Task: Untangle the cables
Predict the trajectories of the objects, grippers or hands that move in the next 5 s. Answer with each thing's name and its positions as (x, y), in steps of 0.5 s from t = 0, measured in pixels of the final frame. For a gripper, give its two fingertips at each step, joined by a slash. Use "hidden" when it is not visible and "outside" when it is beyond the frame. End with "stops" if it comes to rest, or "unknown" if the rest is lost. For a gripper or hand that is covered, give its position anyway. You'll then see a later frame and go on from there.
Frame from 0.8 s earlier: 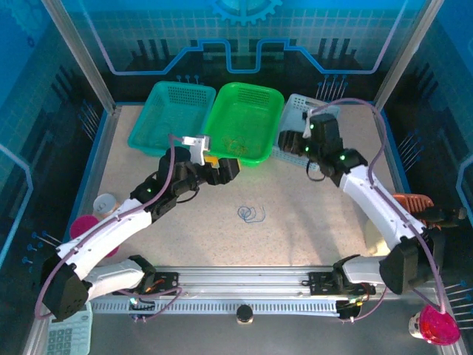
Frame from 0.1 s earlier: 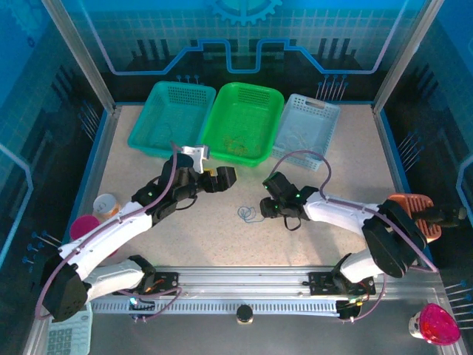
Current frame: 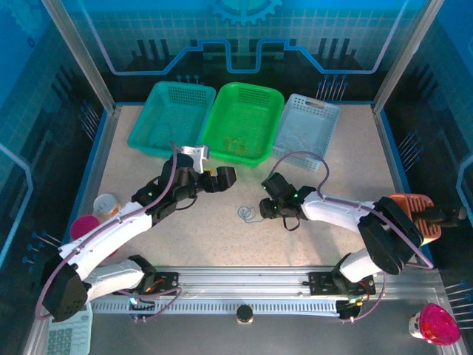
thin blue cable: (251, 214) (251, 214) (249, 213) (248, 212) (248, 213) (249, 214) (249, 214) (250, 214) (252, 198) (253, 180) (241, 160)
robot's left gripper: (214, 172)/(235, 172) (213, 171)/(234, 171) (213, 172)/(234, 172) (217, 183)/(238, 182) (223, 203)/(241, 204) (233, 212)/(248, 214) (238, 212)/(249, 214) (241, 214)/(245, 214) (241, 183)/(241, 183) (214, 142)/(214, 142) (205, 112)/(205, 112)
robot's right gripper: (265, 209)/(274, 207) (262, 208)/(270, 206) (264, 209)/(266, 209) (261, 199)/(262, 199) (266, 205)/(267, 205) (268, 207)/(268, 207) (268, 208)/(269, 207) (268, 208)/(269, 207) (279, 200)/(280, 200) (287, 203)/(288, 203) (276, 199)/(278, 199)

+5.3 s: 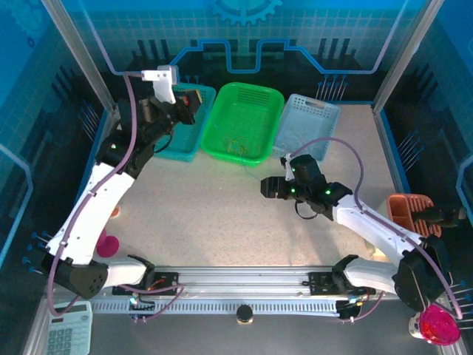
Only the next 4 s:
thin blue cable: (233, 148) (186, 80) (168, 98) (167, 118) (166, 135) stops
robot's left gripper: (197, 92)/(197, 92) (170, 52)/(170, 52) (155, 63)/(155, 63) (153, 83)/(162, 81) (151, 91)/(176, 84) (158, 133)/(182, 129) (146, 163)/(173, 162) (150, 171)/(176, 170) (154, 168)/(179, 168)
robot's right gripper: (263, 185)/(281, 185) (274, 185)/(294, 185) (282, 189)/(303, 190) (286, 192)/(307, 193) (287, 193)/(309, 193) (293, 187)/(319, 186) (316, 175)/(345, 177) (313, 174)/(340, 173) (308, 177)/(333, 175)

